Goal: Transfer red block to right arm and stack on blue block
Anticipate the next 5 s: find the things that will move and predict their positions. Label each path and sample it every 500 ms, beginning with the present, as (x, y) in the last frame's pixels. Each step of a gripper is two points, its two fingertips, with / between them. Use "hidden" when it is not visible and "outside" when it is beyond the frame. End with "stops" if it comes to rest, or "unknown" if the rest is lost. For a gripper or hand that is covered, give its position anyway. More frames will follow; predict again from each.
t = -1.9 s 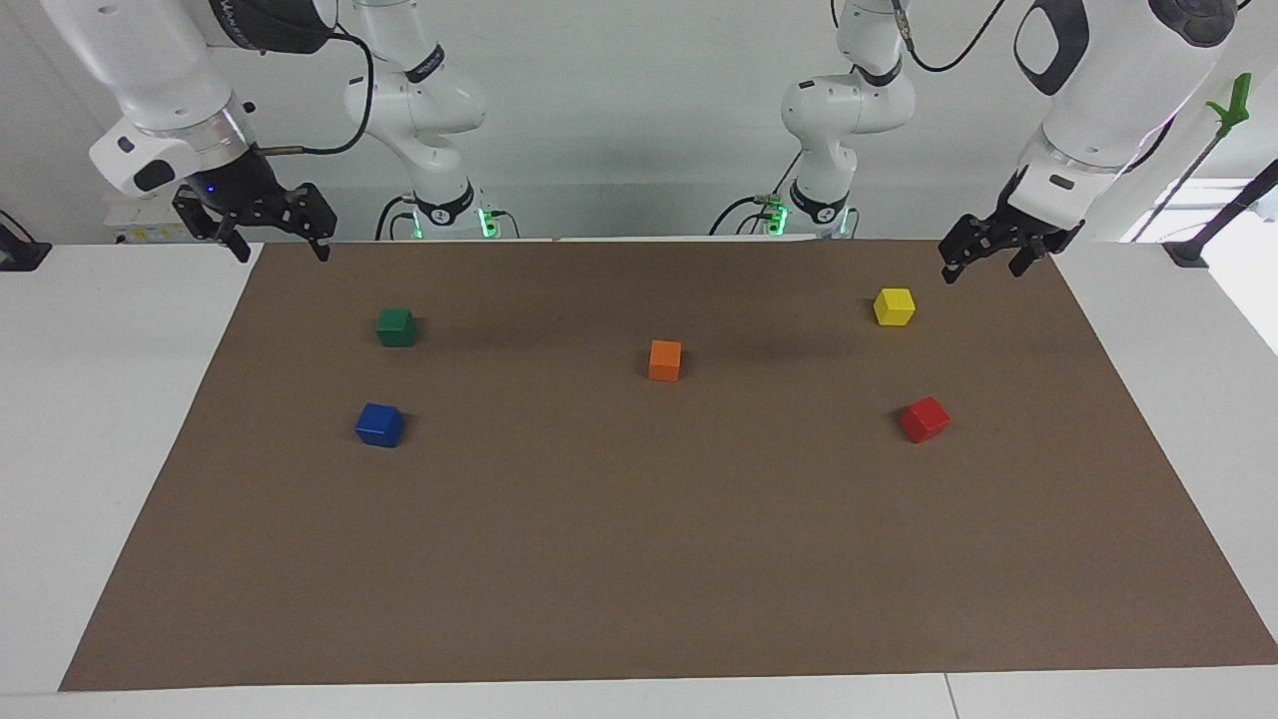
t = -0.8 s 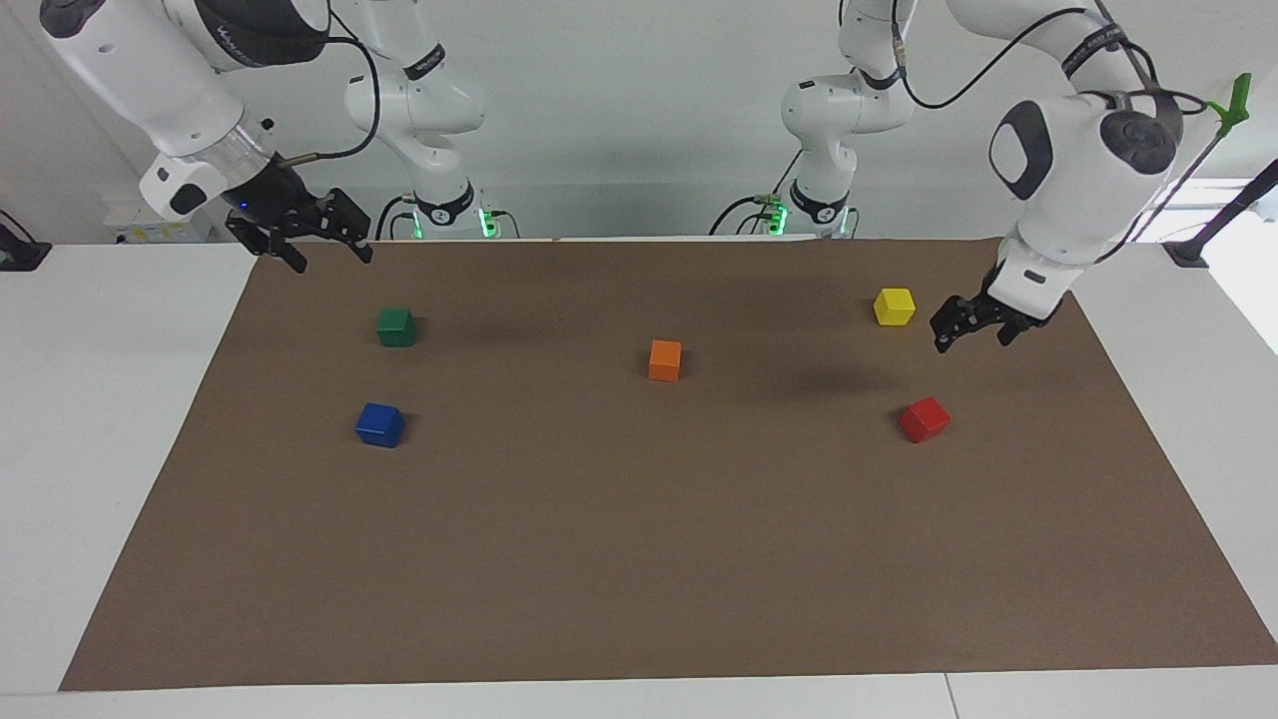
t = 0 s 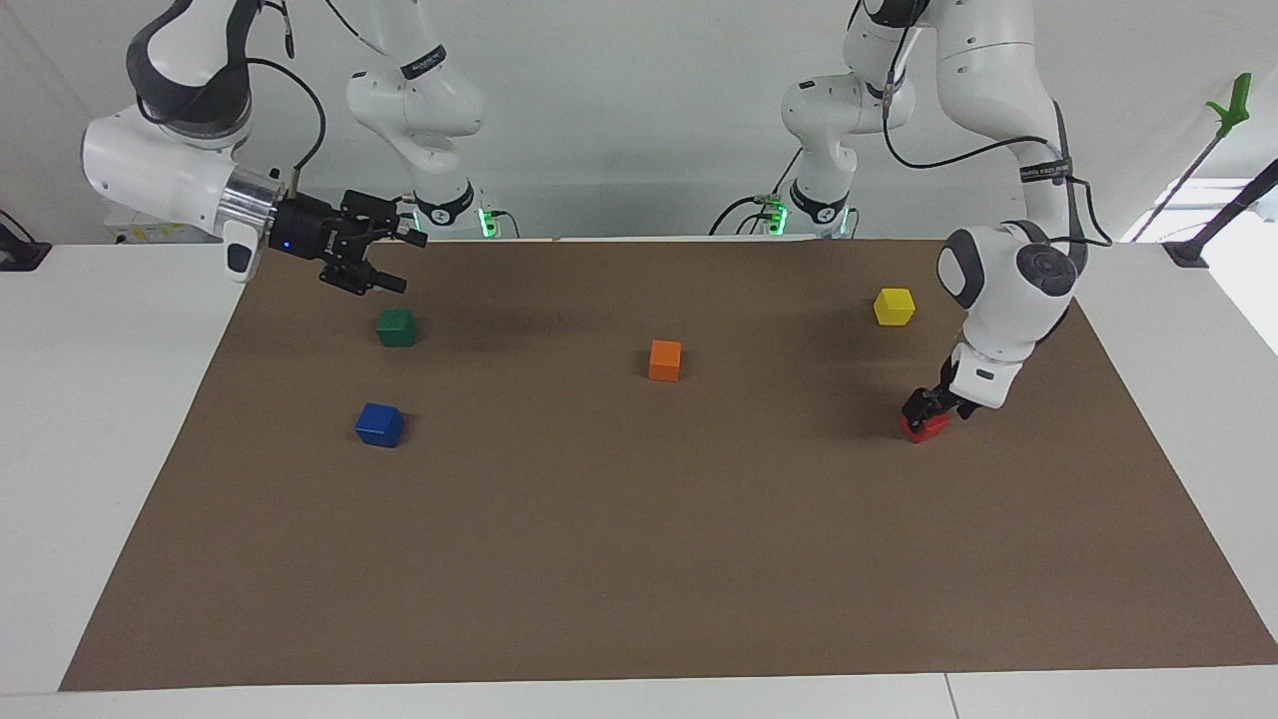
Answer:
red block: (925, 419) (927, 415) (845, 349) (742, 259) (648, 218) (620, 213) (621, 211) (621, 208) (621, 206) (626, 215) (638, 223)
robot's left gripper: (916, 430)/(962, 417) (916, 429)/(939, 417) (845, 370)/(859, 349) (729, 261)/(733, 235) (652, 245)/(647, 215) (625, 238)/(619, 210) (624, 235)/(619, 208) (623, 229)/(619, 202) (623, 227)/(619, 200) (651, 230)/(639, 185) (765, 205)/(745, 159)
robot's right gripper: (409, 286)/(428, 243) (482, 283)/(483, 233) (557, 249)/(539, 199) (578, 249)/(546, 210) (616, 244)/(576, 211) (629, 235)/(584, 211) (648, 221)/(602, 199) (647, 219)/(609, 201) (644, 217)/(618, 204) (649, 226)/(623, 212) (660, 237)/(639, 221)

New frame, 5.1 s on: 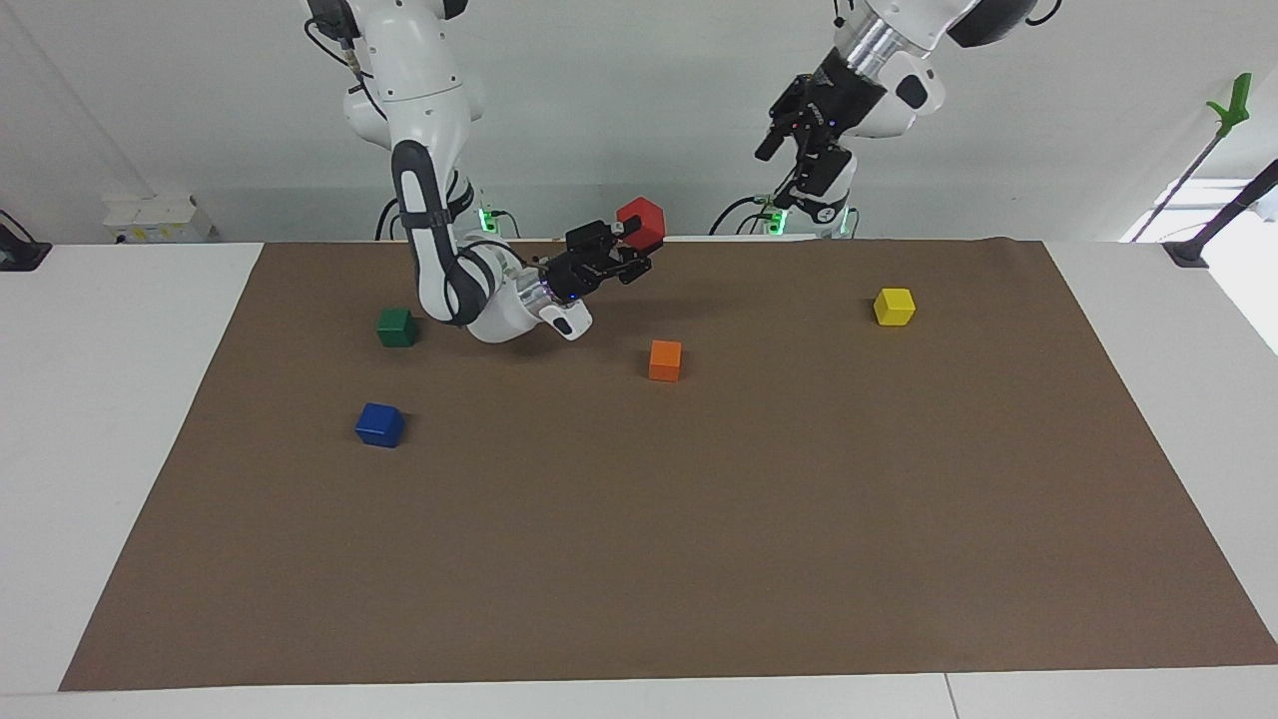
red block: (639, 224) (653, 227) (642, 238) (585, 268) (521, 292) (450, 311) (387, 344) (362, 375) (367, 394) stops
robot's left gripper: (779, 205)/(760, 159) (907, 228)/(922, 197) (970, 241)/(1025, 222) (979, 276)/(1037, 260) (942, 265)/(1005, 252) stops
robot's right gripper: (662, 237)/(641, 221) (675, 245)/(661, 228) (659, 259)/(658, 239) (590, 291)/(603, 274) (517, 310)/(545, 302) (432, 325)/(466, 325) (370, 357)/(406, 360) (345, 388)/(379, 392) (349, 407)/(382, 412) (349, 415)/(382, 420) (349, 416)/(381, 423)

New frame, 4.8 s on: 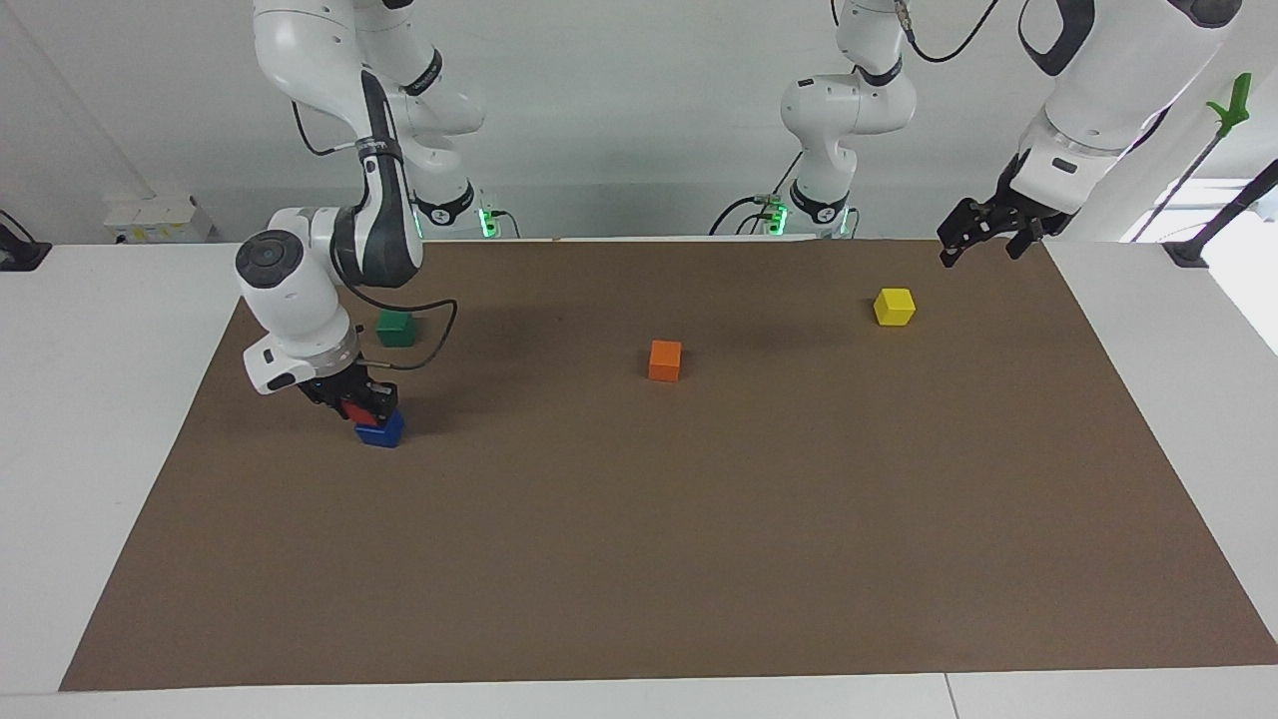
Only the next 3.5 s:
robot's right gripper: (349, 416)/(381, 422) (348, 418)/(380, 424) (344, 417)/(384, 425) (314, 403)/(373, 413) (266, 325)/(338, 329) (277, 249)/(349, 250) (270, 244)/(341, 246) (261, 246)/(333, 248)

